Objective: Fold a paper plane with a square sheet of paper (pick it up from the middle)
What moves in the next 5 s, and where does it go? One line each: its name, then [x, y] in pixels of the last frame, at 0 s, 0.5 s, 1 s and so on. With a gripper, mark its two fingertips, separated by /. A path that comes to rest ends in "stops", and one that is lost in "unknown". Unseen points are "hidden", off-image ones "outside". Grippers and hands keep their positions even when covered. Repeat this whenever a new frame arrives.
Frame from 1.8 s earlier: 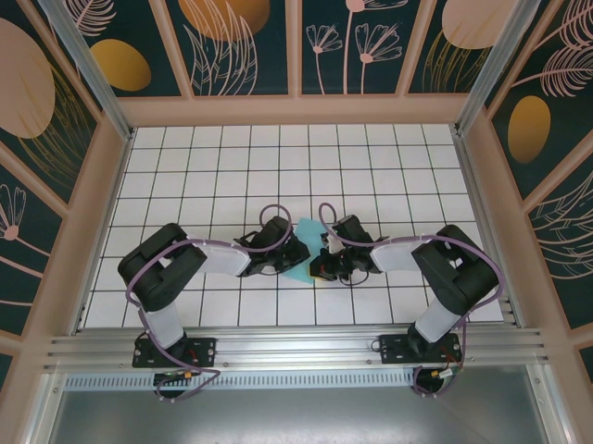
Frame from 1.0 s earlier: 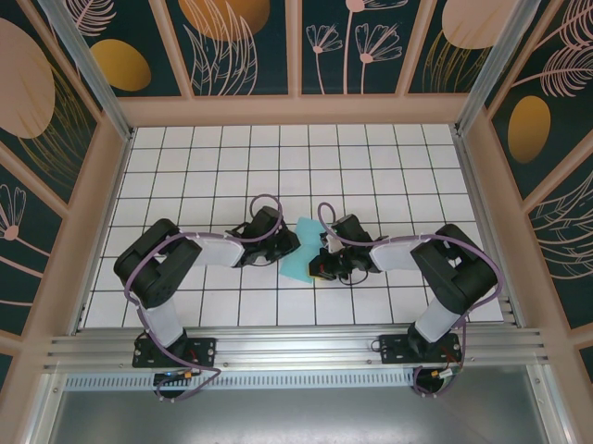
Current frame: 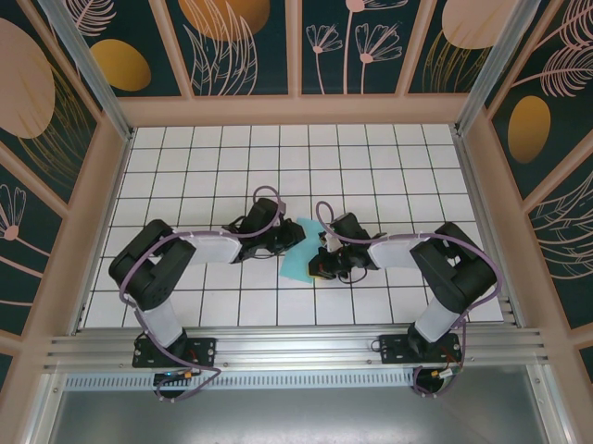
robot's left gripper: [301, 237]/[304, 235] [298, 247]/[301, 246] [298, 247]/[301, 245] [297, 246]/[300, 245] [297, 246]/[300, 244] [294, 236]/[302, 231] [304, 249]/[310, 247] stops
robot's right gripper: [309, 274]/[310, 274] [311, 271]/[311, 272] [301, 263]/[302, 263] [304, 267]/[305, 267] [301, 261]/[302, 261] [314, 268]/[314, 268] [309, 268]/[309, 268] [304, 279]/[304, 279] stops

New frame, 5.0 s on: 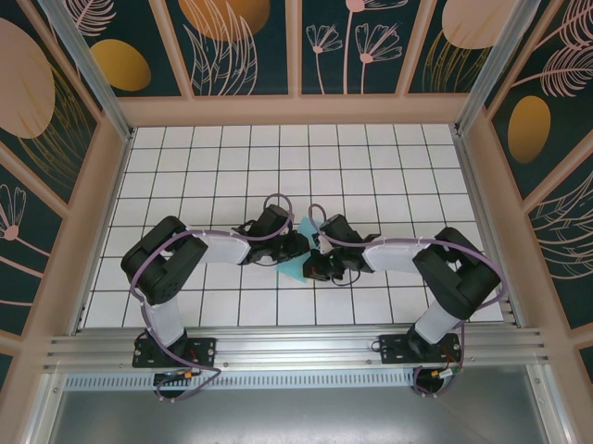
light blue paper sheet: [304, 251] [304, 251] [304, 250] [304, 250] [302, 249] [301, 248] [299, 247] [298, 247] [315, 242] [332, 237] [347, 228]
robot's left gripper: [303, 250]/[308, 248] [303, 249]/[309, 247] [302, 237]/[309, 234] [300, 248]/[305, 246] [300, 249]/[305, 247] [299, 249]/[305, 247] [299, 248]/[304, 246] [297, 247]/[303, 244] [281, 204]/[291, 198] [272, 205]/[282, 197] [255, 211]/[265, 201]
robot's right gripper: [304, 275]/[304, 276] [306, 271]/[307, 271] [313, 252]/[321, 255] [313, 255]/[321, 259] [310, 251]/[318, 256] [310, 251]/[316, 256] [308, 251]/[313, 254] [309, 252]/[309, 252] [314, 244]/[314, 245] [338, 244]/[338, 244] [347, 233]/[347, 234]

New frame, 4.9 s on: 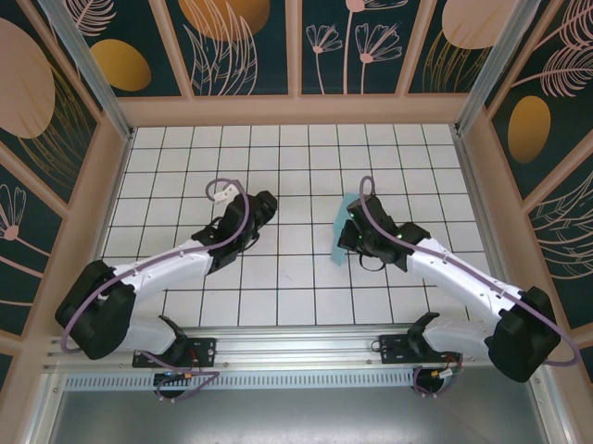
light blue paper sheet: [347, 228] [349, 224] [342, 233] [334, 240] [326, 241] [316, 242] [309, 243] stops
robot's left gripper: [260, 206]/[269, 197] [240, 214]/[252, 202] [226, 220]/[239, 206] [222, 231]/[237, 215] [228, 242]/[243, 227] [239, 240]/[255, 228] [286, 234]/[299, 228] [287, 241]/[299, 235] [288, 241]/[300, 236] [288, 241]/[298, 237] [292, 239]/[302, 235]
robot's right gripper: [347, 236]/[348, 236] [345, 229]/[346, 229] [343, 232]/[344, 232] [333, 239]/[333, 239] [326, 242]/[327, 241] [289, 247]/[302, 246] [321, 227]/[331, 230] [319, 236]/[327, 238] [321, 248]/[328, 250] [322, 244]/[329, 247] [320, 242]/[328, 245]

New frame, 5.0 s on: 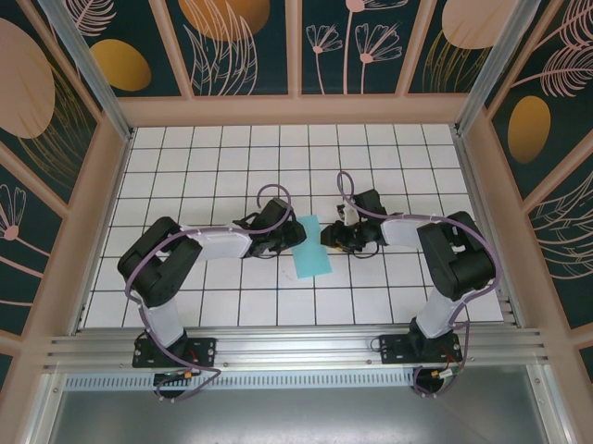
robot's left gripper: [292, 238]/[302, 235] [293, 240]/[302, 236] [294, 240]/[303, 236] [294, 240]/[303, 236] [294, 240]/[304, 236] [301, 246]/[320, 248] [317, 258]/[339, 268] [316, 259]/[321, 261] [312, 264]/[313, 264] stops
robot's right gripper: [320, 242]/[328, 245] [319, 243]/[326, 246] [315, 246]/[322, 249] [311, 243]/[317, 246] [317, 240]/[320, 242] [319, 242]/[319, 243] [319, 242]/[319, 243] [321, 244]/[321, 244] [324, 226]/[328, 228] [309, 234]/[311, 234] [314, 240]/[315, 240]

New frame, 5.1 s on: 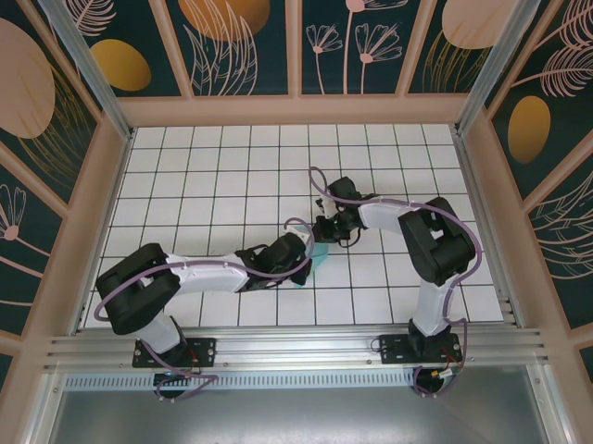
robot's right gripper: [314, 240]/[315, 240] [314, 240]/[315, 240] [314, 240]/[315, 240] [313, 240]/[315, 240] [313, 239]/[315, 239] [318, 224]/[321, 225] [322, 252]/[323, 252] [318, 255]/[318, 255] [315, 233]/[315, 233] [325, 248]/[326, 248] [326, 248]/[327, 248]

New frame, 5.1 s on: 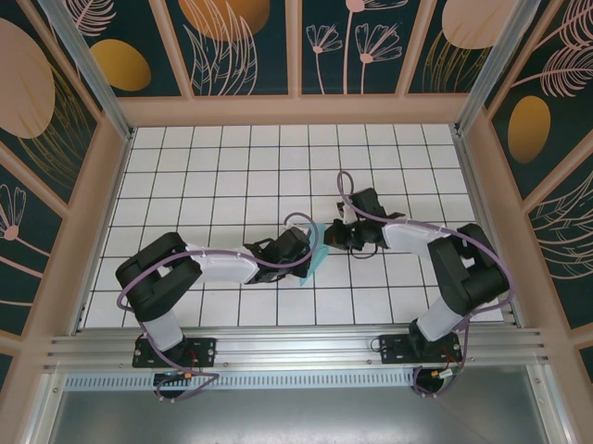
robot's right gripper: [324, 241]/[325, 241] [319, 236]/[320, 236] [319, 236]/[320, 236] [323, 230]/[324, 231] [320, 251]/[321, 251] [319, 259]/[320, 259] [320, 254]/[320, 255] [323, 253]/[324, 253] [327, 247]/[328, 248] [327, 249]/[328, 249] [318, 265]/[318, 265]

